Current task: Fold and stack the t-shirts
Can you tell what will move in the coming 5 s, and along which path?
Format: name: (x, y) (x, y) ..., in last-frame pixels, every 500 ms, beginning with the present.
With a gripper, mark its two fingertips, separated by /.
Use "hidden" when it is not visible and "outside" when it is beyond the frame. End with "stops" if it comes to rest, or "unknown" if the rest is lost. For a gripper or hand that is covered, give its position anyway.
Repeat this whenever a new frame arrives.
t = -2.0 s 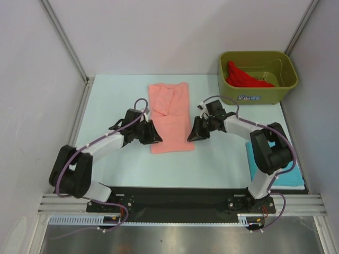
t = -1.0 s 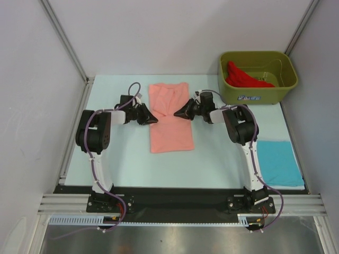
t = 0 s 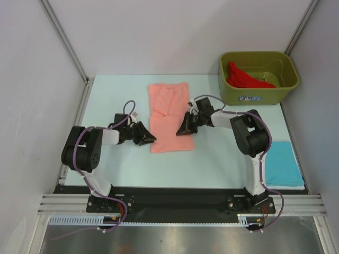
pink t-shirt: (171, 118) (171, 118) (171, 118) (171, 118) (171, 118) (171, 118) (171, 118) (170, 118) (171, 128) (174, 147) (173, 143)
robot's left gripper: (154, 141)/(156, 139) (154, 141)/(157, 139) (158, 150)/(160, 148) (153, 152)/(158, 150) (146, 160)/(153, 155) (150, 153)/(154, 149) (151, 152)/(152, 151) (152, 151)/(152, 151) (152, 159)/(152, 159) (153, 190)/(153, 190) (150, 163)/(150, 163)
robot's right gripper: (177, 134)/(177, 134) (175, 137)/(175, 137) (169, 154)/(169, 154) (196, 154)/(196, 154) (191, 148)/(197, 153) (189, 145)/(195, 150) (190, 145)/(194, 149) (191, 147)/(193, 149) (194, 158)/(194, 158) (201, 183)/(201, 183) (198, 165)/(198, 165)

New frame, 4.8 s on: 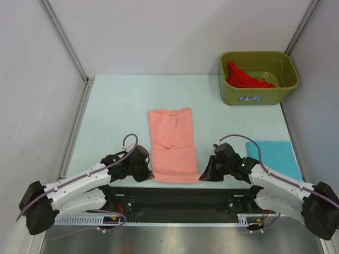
pink t-shirt: (173, 147) (172, 137) (172, 131) (172, 129) (172, 126) (172, 124) (173, 121) stops
robot's left gripper: (153, 176)/(153, 176) (151, 145)/(151, 145) (154, 125)/(154, 125) (154, 115)/(154, 115) (153, 111)/(153, 111) (154, 109)/(154, 109) (151, 107)/(152, 107) (148, 100)/(151, 97) (173, 108)/(173, 108) (168, 105)/(168, 105) (160, 102)/(160, 102)
robot's right gripper: (201, 179)/(201, 179) (195, 144)/(195, 144) (192, 125)/(192, 125) (190, 115)/(190, 115) (188, 110)/(188, 110) (188, 106)/(188, 106) (189, 103)/(189, 103) (189, 90)/(196, 93) (174, 111)/(174, 111) (176, 102)/(176, 102) (178, 100)/(178, 100)

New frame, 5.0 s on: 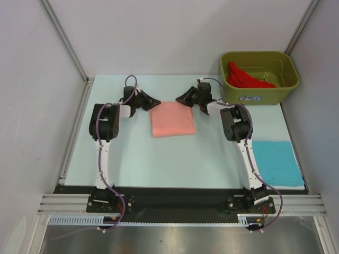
robot's left gripper: (160, 102)/(160, 102) (156, 98)/(157, 97) (168, 113)/(168, 113) (163, 131)/(163, 131) (161, 127)/(161, 127) (159, 134)/(159, 134) (152, 137)/(153, 136) (178, 130)/(188, 135) (191, 133)/(197, 139) (194, 131)/(194, 131) (186, 120)/(186, 120)
robot's right gripper: (178, 100)/(178, 100) (180, 94)/(180, 94) (183, 95)/(184, 95) (173, 117)/(173, 117) (167, 129)/(167, 129) (177, 134)/(177, 134) (195, 131)/(195, 131) (212, 120)/(222, 124) (225, 132)/(235, 137) (219, 135)/(230, 142) (203, 119)/(211, 129)

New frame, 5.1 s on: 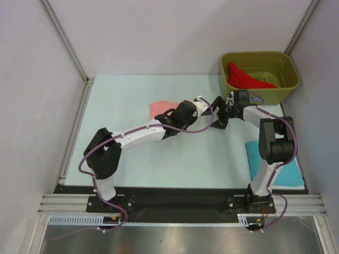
pink t-shirt: (172, 116) (172, 116) (172, 117) (173, 119) (173, 121) (188, 135) (216, 140) (237, 134) (253, 130) (264, 127) (267, 126)
robot's left gripper: (185, 119)/(185, 119) (182, 125)/(182, 125) (180, 125)/(180, 125) (178, 125)/(178, 125) (174, 131)/(175, 132) (160, 136)/(169, 142) (149, 151)/(157, 157) (152, 154)/(158, 162) (154, 156)/(160, 165) stops
robot's right gripper: (201, 115)/(209, 125) (183, 103)/(191, 113) (188, 109)/(200, 117) (184, 119)/(193, 127) (186, 125)/(186, 125) (207, 127)/(207, 127) (240, 133)/(240, 133) (257, 116)/(257, 116) (270, 114)/(270, 114) (276, 111)/(276, 111) (281, 110)/(281, 110)

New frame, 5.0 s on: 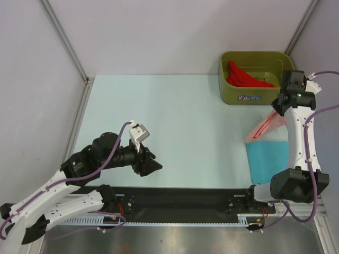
pink t-shirt: (267, 126) (270, 133) (269, 143) (269, 145) (270, 143) (268, 151) (269, 156) (269, 159) stops
robot's right gripper: (281, 111)/(281, 111) (287, 122)/(287, 122) (292, 140)/(292, 140) (294, 138)/(294, 138) (294, 133)/(294, 133) (294, 151)/(294, 151) (291, 162)/(292, 163) (285, 162)/(287, 179) (287, 168)/(287, 186) (295, 168)/(295, 184) (299, 176)/(299, 177)

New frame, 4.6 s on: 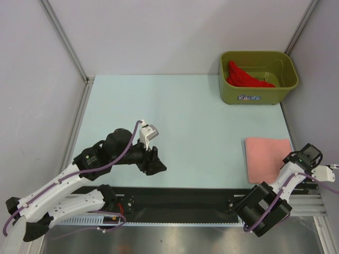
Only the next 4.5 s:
robot's left gripper: (160, 160)/(166, 168) (158, 160)/(165, 167) (157, 159)/(164, 167) (156, 160)/(163, 167) (156, 159)/(162, 166) (152, 160)/(159, 167) (153, 157)/(160, 165) (146, 153)/(155, 160) (135, 146)/(147, 150) (131, 154)/(139, 154)
robot's right gripper: (295, 169)/(296, 185) (302, 174)/(302, 174) (305, 171)/(305, 173) (308, 167)/(309, 173) (297, 176)/(297, 176) (295, 182)/(295, 182) (297, 177)/(297, 177) (294, 173)/(294, 173) (234, 128)/(235, 129) (216, 156)/(223, 163)

